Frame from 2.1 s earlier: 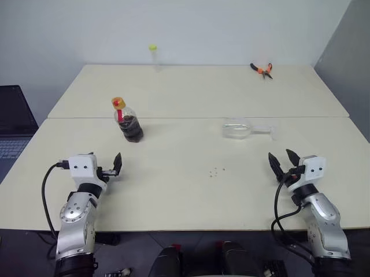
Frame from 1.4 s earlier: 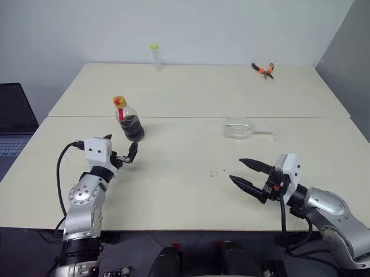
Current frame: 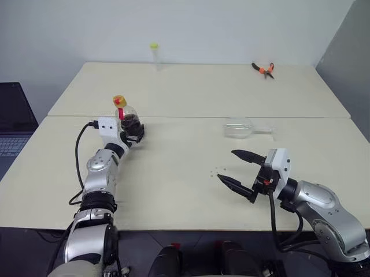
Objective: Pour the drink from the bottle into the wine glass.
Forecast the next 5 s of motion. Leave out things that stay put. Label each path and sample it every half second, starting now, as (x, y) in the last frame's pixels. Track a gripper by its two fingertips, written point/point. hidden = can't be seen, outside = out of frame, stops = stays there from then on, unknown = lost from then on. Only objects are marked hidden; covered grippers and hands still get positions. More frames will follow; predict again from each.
plastic bottle with red label: (128, 121) (135, 121) (163, 129) (206, 155) (213, 161) (215, 162) (218, 163) (220, 165) (212, 160) stops
yellow and red bottle cap: (119, 103) (129, 103) (162, 112) (213, 141) (222, 147) (224, 147) (226, 147) (228, 148) (221, 143) (221, 143) (223, 146)
left gripper: (120, 121)/(143, 124) (128, 121)/(146, 122) (157, 130)/(173, 134) (205, 152)/(215, 162) (213, 157)/(222, 168) (216, 158)/(224, 169) (219, 160)/(227, 171) (221, 162)/(229, 173) (214, 157)/(222, 167) (214, 156)/(222, 166) (216, 158)/(223, 169)
right gripper: (217, 174)/(231, 151) (218, 172)/(233, 150) (220, 168)/(237, 146) (215, 160)/(232, 137) (212, 152)/(224, 136) (217, 149)/(224, 138) (223, 152)/(229, 135) (228, 154)/(234, 132) (215, 149)/(232, 136) (216, 144)/(230, 135) (220, 148)/(226, 138)

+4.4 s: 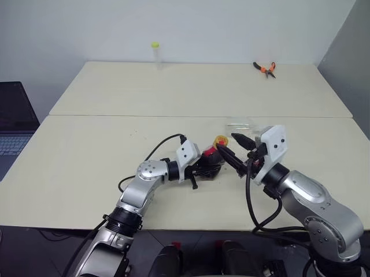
plastic bottle with red label: (213, 159) (214, 160) (218, 167) (217, 163) (217, 161) stops
yellow and red bottle cap: (221, 143) (221, 145) (228, 151) (226, 147) (226, 143) (225, 142) (226, 142) (227, 143) (227, 142) (226, 140) (259, 145)
left gripper: (214, 155)/(222, 166) (214, 157)/(223, 167) (220, 164)/(226, 175) (218, 161)/(225, 171) (218, 157)/(225, 167) stops
right gripper: (216, 144)/(231, 134) (217, 146)/(225, 137) (231, 156)/(232, 142) (219, 144)/(232, 124) (220, 140)/(238, 123) (221, 146)/(238, 127) (217, 145)/(234, 127) (224, 153)/(239, 136) (219, 146)/(234, 134) (219, 141)/(229, 134) (253, 145)/(262, 140)

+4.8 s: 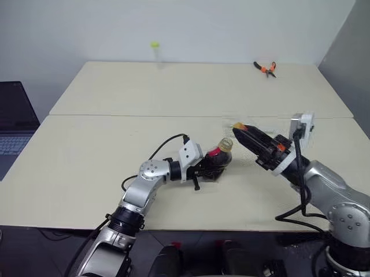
plastic bottle with red label: (217, 160) (218, 156) (205, 143) (184, 126) (146, 119) (128, 118) stops
yellow and red bottle cap: (239, 129) (290, 169) (290, 169) hidden hidden hidden (290, 169) hidden hidden hidden hidden
clear wine glass: (249, 129) (249, 129) (249, 129) (249, 129) (249, 129) (249, 129) (249, 129) (249, 129) (249, 129) (247, 124) (235, 113)
left gripper: (219, 157)/(226, 167) (220, 153)/(227, 162) (202, 142)/(214, 151) (176, 128)/(191, 134) (139, 120)/(155, 124) (119, 122)/(143, 123) (121, 140)/(146, 144) (165, 139)/(184, 152) (183, 135)/(198, 153) (186, 133)/(201, 152) (176, 135)/(191, 152)
right gripper: (232, 129)/(242, 124) (283, 167)/(294, 164) (269, 163)/(287, 154) (234, 157)/(254, 138) (205, 159)/(221, 136) (192, 161)/(206, 136) (207, 165)/(223, 142) (244, 149)/(256, 134) (257, 136)/(266, 122) (259, 126)/(265, 116) (243, 122)/(247, 118)

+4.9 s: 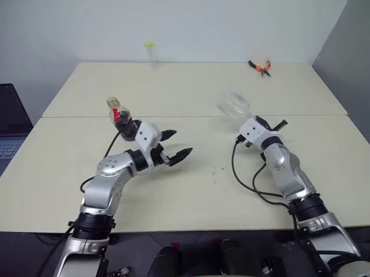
plastic bottle with red label: (126, 119) (126, 119) (126, 119) (126, 119) (126, 119) (126, 119) (126, 119) (126, 119) (126, 119) (126, 119) (134, 116)
clear wine glass: (242, 111) (208, 118) (195, 127) (198, 137) (202, 139) stops
left gripper: (177, 132)/(193, 148) (172, 150)/(183, 170) (170, 153)/(179, 176) (167, 145)/(177, 169) (158, 142)/(168, 166) (153, 141)/(164, 165) (147, 135)/(161, 156) (139, 130)/(158, 145) (108, 129)/(135, 134) (111, 122)/(137, 126) (122, 117)/(145, 121)
right gripper: (251, 119)/(256, 115) (208, 132)/(215, 130) (191, 142)/(199, 140) (191, 152)/(203, 147) (191, 159)/(208, 148) (192, 159)/(206, 147) (205, 163)/(218, 147) (227, 168)/(239, 148) (221, 178)/(230, 150) (219, 176)/(229, 148) (219, 171)/(230, 145)

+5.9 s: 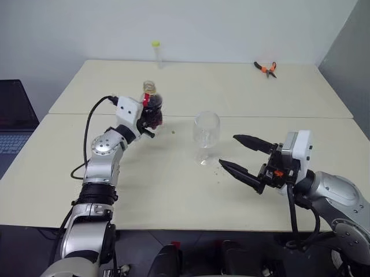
plastic bottle with red label: (151, 107) (167, 102) (174, 99) (182, 97) (183, 95) (183, 95) (183, 93) (183, 91) (183, 88) (182, 85) (180, 83)
left gripper: (143, 107)/(160, 113) (161, 102)/(173, 104) (172, 100)/(180, 96) (183, 99)/(186, 88) (184, 96)/(188, 87) (187, 96)/(191, 87) (187, 94)/(192, 85) (186, 93)/(189, 84) (185, 89)/(188, 81) (183, 87)/(186, 78) (181, 84)/(185, 75)
right gripper: (219, 160)/(233, 136) (214, 151)/(230, 130) (207, 144)/(224, 125) (201, 137)/(219, 120) (203, 136)/(221, 119) (202, 135)/(220, 119) (202, 137)/(220, 121) (201, 140)/(219, 123) (200, 142)/(218, 125) stops

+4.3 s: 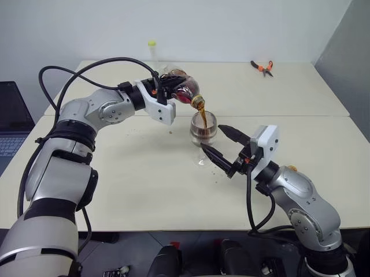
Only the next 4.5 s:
plastic bottle with red label: (182, 86) (181, 84) (179, 82) (179, 82) (180, 82) (186, 83) (187, 83) (161, 96) (136, 109) (120, 119)
left gripper: (184, 88)/(187, 78) (182, 85)/(185, 76) (180, 83)/(184, 74) (180, 83)/(184, 74) (182, 84)/(185, 74) (186, 84)/(190, 74) (183, 83)/(187, 73) (157, 96)/(166, 89) (130, 109)/(145, 106) (108, 121)/(134, 122)
right gripper: (200, 143)/(218, 126) (202, 143)/(219, 125) (204, 143)/(221, 124) (204, 144)/(221, 125) (205, 145)/(221, 126) (205, 145)/(221, 126) (203, 145)/(220, 127) (200, 148)/(216, 127) (197, 150)/(213, 127) (194, 153)/(210, 128)

